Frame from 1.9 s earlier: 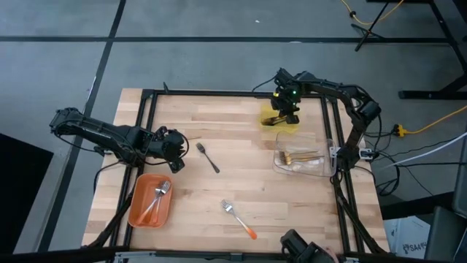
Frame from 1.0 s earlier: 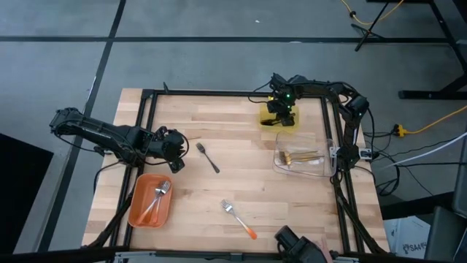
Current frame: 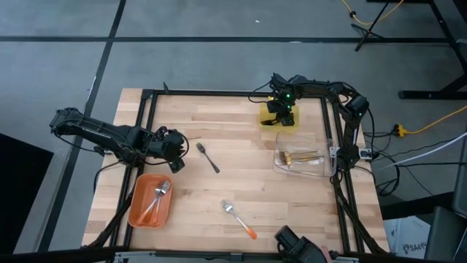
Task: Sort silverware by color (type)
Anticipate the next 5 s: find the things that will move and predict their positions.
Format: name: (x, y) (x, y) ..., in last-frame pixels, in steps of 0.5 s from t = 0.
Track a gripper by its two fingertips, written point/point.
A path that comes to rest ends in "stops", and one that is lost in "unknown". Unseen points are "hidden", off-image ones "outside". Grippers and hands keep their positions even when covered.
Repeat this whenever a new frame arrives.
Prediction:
robot's left gripper: (184, 148)/(186, 151) (184, 146)/(186, 149) (183, 136)/(185, 138) (181, 129)/(182, 132) (185, 131)/(187, 133) (188, 135)/(190, 137) (183, 139)/(184, 141) (180, 140)/(181, 142) (181, 141)/(181, 141) (184, 139)/(184, 140) (198, 134)/(198, 134)
robot's right gripper: (278, 121)/(277, 119) (278, 121)/(277, 119) (280, 123)/(279, 121) (278, 119)/(277, 117) (273, 110)/(273, 107) (249, 114)/(248, 111) (244, 129)/(242, 126) (254, 136)/(252, 133) (265, 130)/(264, 127) (279, 131)/(279, 127) (280, 129)/(280, 125)

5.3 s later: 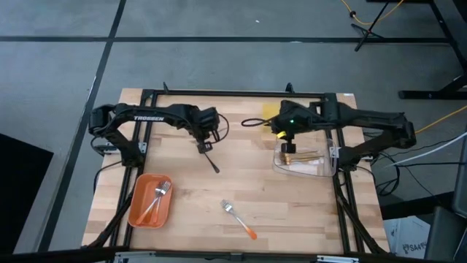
robot's left gripper: (208, 137)/(208, 137) (217, 149)/(217, 149) (220, 150)/(220, 150) (223, 150)/(223, 150) stops
robot's right gripper: (273, 131)/(273, 128) (248, 134)/(248, 130) (238, 142)/(238, 138) (233, 145)/(233, 141) (232, 148)/(232, 145) (232, 149)/(231, 146) (232, 145)/(232, 142) (232, 145)/(232, 142) (232, 147)/(232, 145) stops

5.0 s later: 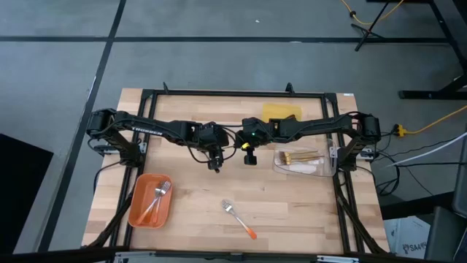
gold utensil: hidden hidden (293, 145) (295, 147) (298, 151) (300, 154) stops
robot's right gripper: (234, 147)/(234, 147) (251, 143)/(251, 143) (278, 139)/(278, 139) (301, 148)/(301, 148) (309, 154)/(309, 153) (305, 157)/(305, 157) (307, 158)/(307, 157) stops

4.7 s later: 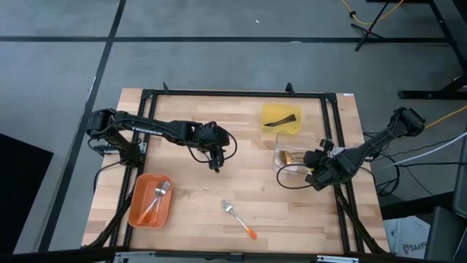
robot's left gripper: (225, 145)/(226, 151) (225, 145)/(226, 151) (226, 147)/(226, 152) (226, 147)/(226, 152) (226, 145)/(226, 151) (222, 148)/(221, 153) (211, 148)/(209, 153) (210, 147)/(207, 152) (210, 149)/(208, 152) (209, 152)/(208, 155) (208, 154)/(206, 157)
robot's right gripper: (306, 161)/(308, 156) (306, 161)/(308, 156) (307, 162)/(309, 158) (299, 160)/(301, 154) (289, 161)/(290, 155) (284, 154)/(285, 149) (283, 150)/(284, 144) stops

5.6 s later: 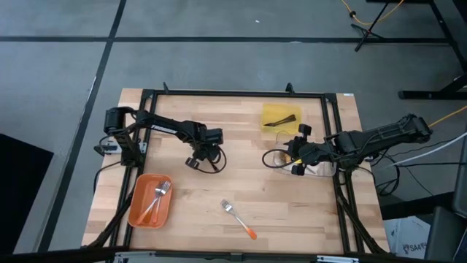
black fork: (208, 156) (209, 153) (230, 144) (256, 126) (264, 113) (271, 110) (277, 109) (274, 111) (274, 114) (276, 117) (277, 119)
robot's left gripper: (207, 155)/(205, 158) (208, 156)/(207, 156) (227, 150)/(227, 150) (256, 129)/(256, 129) (265, 109)/(265, 109) (279, 109)/(279, 109) (277, 110)/(277, 110) (272, 114)/(273, 114) stops
robot's right gripper: (283, 150)/(284, 145) (283, 150)/(284, 145) (289, 147)/(290, 142) stops

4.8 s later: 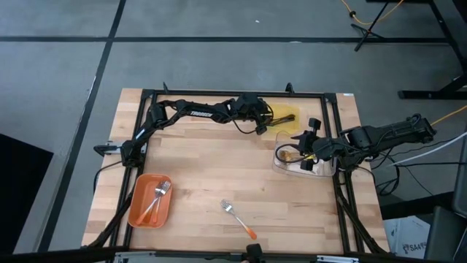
robot's left gripper: (271, 113)/(272, 116) (273, 116)/(274, 120) (282, 135)/(282, 138) (283, 135)/(283, 139) (271, 155)/(271, 159) (255, 193)/(253, 197) (244, 211)/(242, 215) (240, 213)/(238, 217) (237, 213)/(235, 216) (233, 210)/(230, 213) (229, 207)/(227, 210)
robot's right gripper: (290, 144)/(292, 139) (290, 144)/(292, 139) (290, 144)/(292, 139) (290, 146)/(291, 140) (290, 155)/(290, 149) (290, 156)/(290, 150) stops

